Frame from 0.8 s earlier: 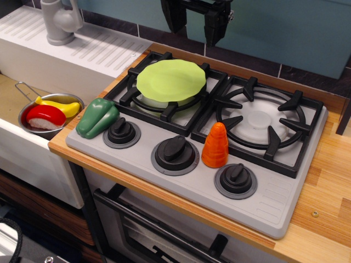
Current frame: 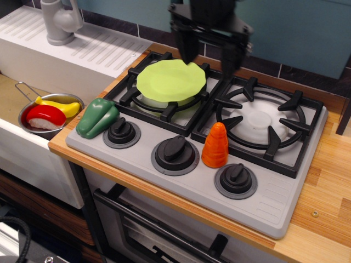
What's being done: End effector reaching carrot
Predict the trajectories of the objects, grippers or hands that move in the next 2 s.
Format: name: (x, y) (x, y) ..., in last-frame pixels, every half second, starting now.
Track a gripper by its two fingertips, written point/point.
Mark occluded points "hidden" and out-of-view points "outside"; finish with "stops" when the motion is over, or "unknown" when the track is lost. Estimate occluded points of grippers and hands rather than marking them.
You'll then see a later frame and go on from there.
black robot gripper: (188, 63)/(228, 78) (189, 99)/(231, 118) (190, 125)/(231, 147) (196, 127)/(236, 150) (201, 129)/(241, 152)

